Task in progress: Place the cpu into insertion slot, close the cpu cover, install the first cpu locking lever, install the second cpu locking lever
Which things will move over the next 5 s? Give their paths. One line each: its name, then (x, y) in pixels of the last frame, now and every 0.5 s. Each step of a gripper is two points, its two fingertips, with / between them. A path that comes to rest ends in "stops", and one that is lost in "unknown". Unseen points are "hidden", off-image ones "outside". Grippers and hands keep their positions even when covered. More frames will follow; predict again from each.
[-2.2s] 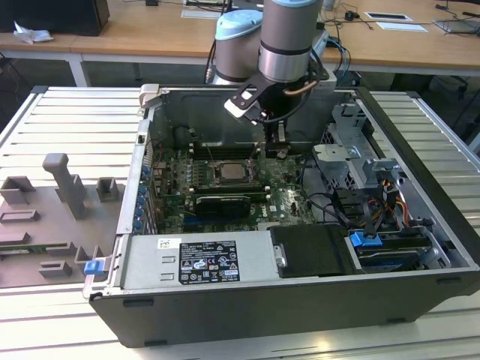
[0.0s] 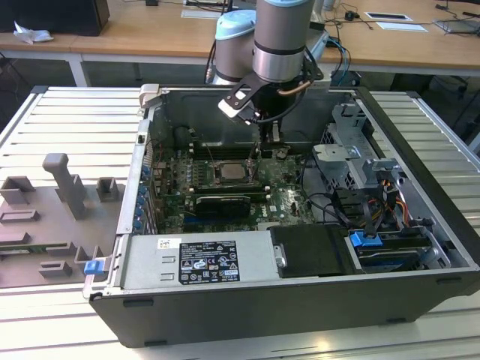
metal CPU socket cover: (254, 160) (252, 160) (250, 159) (238, 164) (233, 172) stops
gripper: (265, 158)/(265, 158) (263, 158)/(263, 158) (261, 158)/(261, 158) (258, 158)/(258, 158) (256, 158)/(256, 158) (252, 160)/(252, 159) (249, 161)/(249, 161) (244, 163)/(244, 163) (235, 164)/(235, 163) stops

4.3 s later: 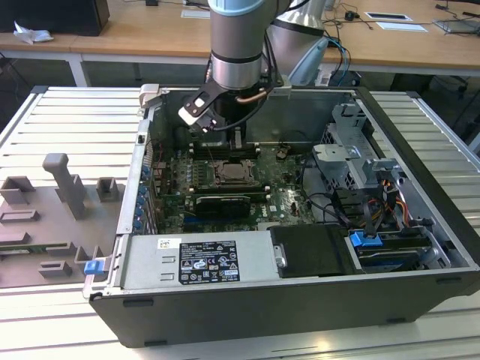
gripper: (234, 164)/(234, 163) (233, 164)/(233, 163) (233, 161)/(233, 161) (234, 154)/(233, 154) (234, 147)/(234, 147) (235, 139)/(235, 139) (235, 134)/(235, 134) (235, 133)/(235, 132) (234, 135)/(234, 135) stops

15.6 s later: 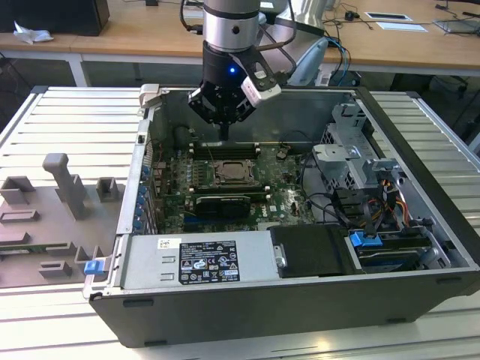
gripper: (223, 140)/(223, 140) (210, 143)/(210, 143) (201, 147)/(200, 147) (200, 147)/(200, 147) (198, 147)/(197, 147) (195, 147)/(194, 147) (195, 145)/(195, 145) (198, 144)/(198, 144) (199, 144)/(199, 144) (202, 145)/(202, 145) (208, 145)/(208, 145)

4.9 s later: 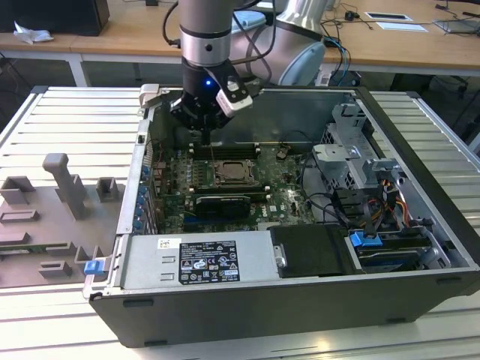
thin metal CPU locking lever: (212, 152) (217, 152) (229, 154) stops
gripper: (207, 145)/(207, 145) (214, 145)/(214, 145) (223, 145)/(222, 145) (225, 144)/(225, 144) (227, 147)/(227, 147) (229, 149)/(228, 149) (231, 150)/(230, 150) (232, 150)/(231, 150) (234, 150)/(233, 150) (236, 151)/(236, 151) (238, 153)/(238, 153)

